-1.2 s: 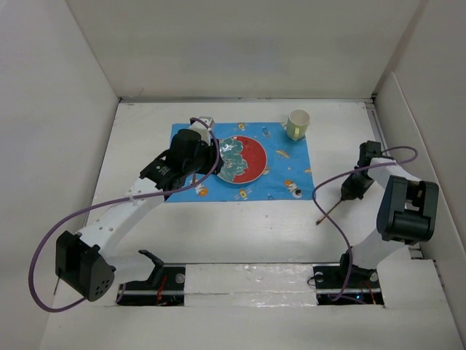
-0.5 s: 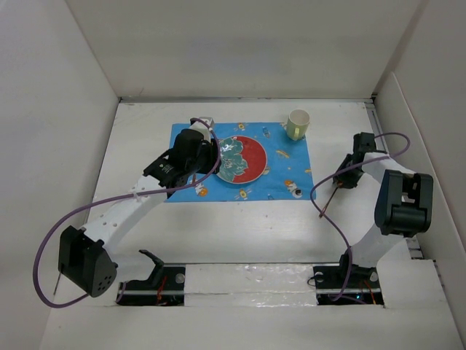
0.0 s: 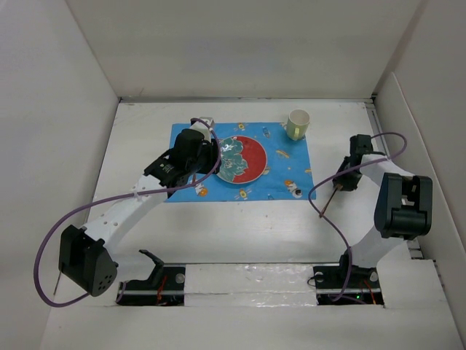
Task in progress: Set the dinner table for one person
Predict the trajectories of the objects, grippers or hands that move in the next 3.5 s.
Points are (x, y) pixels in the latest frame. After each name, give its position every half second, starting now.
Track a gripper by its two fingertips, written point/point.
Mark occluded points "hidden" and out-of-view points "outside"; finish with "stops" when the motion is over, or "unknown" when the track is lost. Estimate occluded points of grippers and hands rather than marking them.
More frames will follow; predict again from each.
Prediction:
copper spoon: (332, 196) (335, 200) (336, 200) (318, 174) (277, 159) stops
robot's left gripper: (210, 160)/(220, 162) (210, 160)/(221, 162) (210, 160)/(221, 162) (209, 153)/(220, 154) (203, 144)/(215, 145) (200, 148)/(213, 148) (199, 149)/(213, 149) (183, 102)/(202, 99)
robot's right gripper: (337, 187)/(342, 190) (338, 193)/(342, 195) (340, 193)/(340, 193) (318, 154)/(318, 154) (277, 151)/(277, 151) (279, 158)/(279, 158) (272, 152)/(282, 152) (319, 100)/(319, 100)

